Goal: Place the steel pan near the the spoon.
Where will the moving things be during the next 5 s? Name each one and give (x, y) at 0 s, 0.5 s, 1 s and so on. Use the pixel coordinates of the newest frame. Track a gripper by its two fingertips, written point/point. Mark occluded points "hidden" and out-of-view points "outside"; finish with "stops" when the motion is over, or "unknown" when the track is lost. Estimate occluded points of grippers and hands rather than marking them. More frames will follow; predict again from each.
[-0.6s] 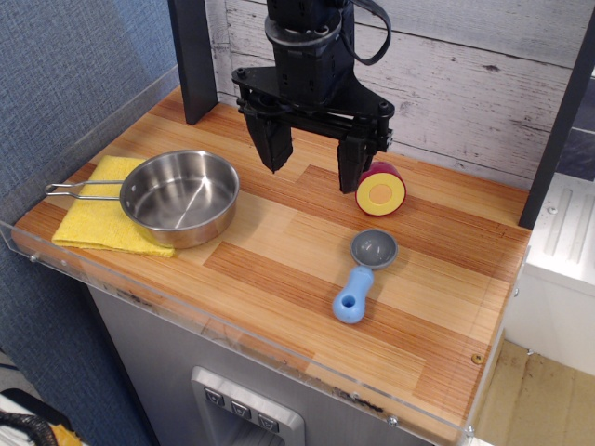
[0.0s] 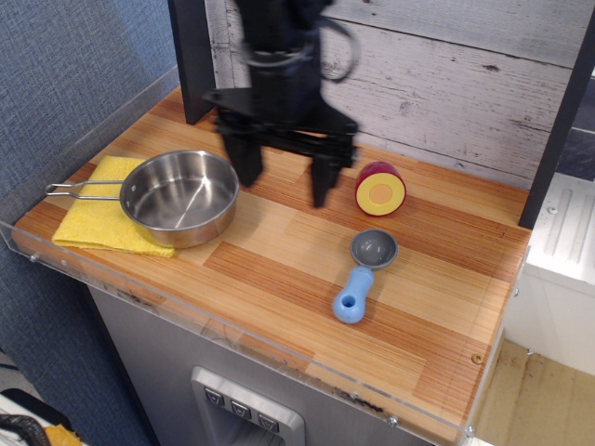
steel pan: (178, 199) (178, 199) (178, 199) (178, 199) (178, 199) (154, 186) (156, 179) (230, 195) (303, 211) (322, 225) (310, 235)
blue and gray spoon: (363, 274) (363, 274) (363, 274) (363, 274) (363, 274) (363, 274) (363, 274) (366, 275) (368, 276) (364, 279) (356, 296)
red and yellow toy fruit half: (380, 189) (380, 189) (380, 189) (380, 189) (380, 189) (380, 189) (380, 189) hidden hidden hidden (399, 186)
black robot gripper: (247, 186)/(319, 206) (226, 194)/(294, 214) (204, 203)/(269, 221) (183, 211)/(245, 228) (190, 226)/(233, 242) (193, 200)/(212, 208) (199, 187)/(217, 193) (272, 216)/(288, 222) (345, 246)/(358, 251) (364, 262)/(377, 268) (342, 272)/(370, 283)

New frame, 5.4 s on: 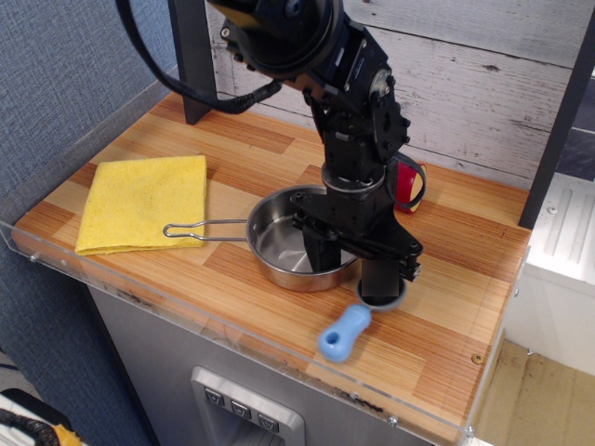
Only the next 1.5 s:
black robot gripper: (322, 277)/(379, 298) (322, 220)/(389, 250) (266, 201)/(334, 224) (210, 181)/(279, 198)

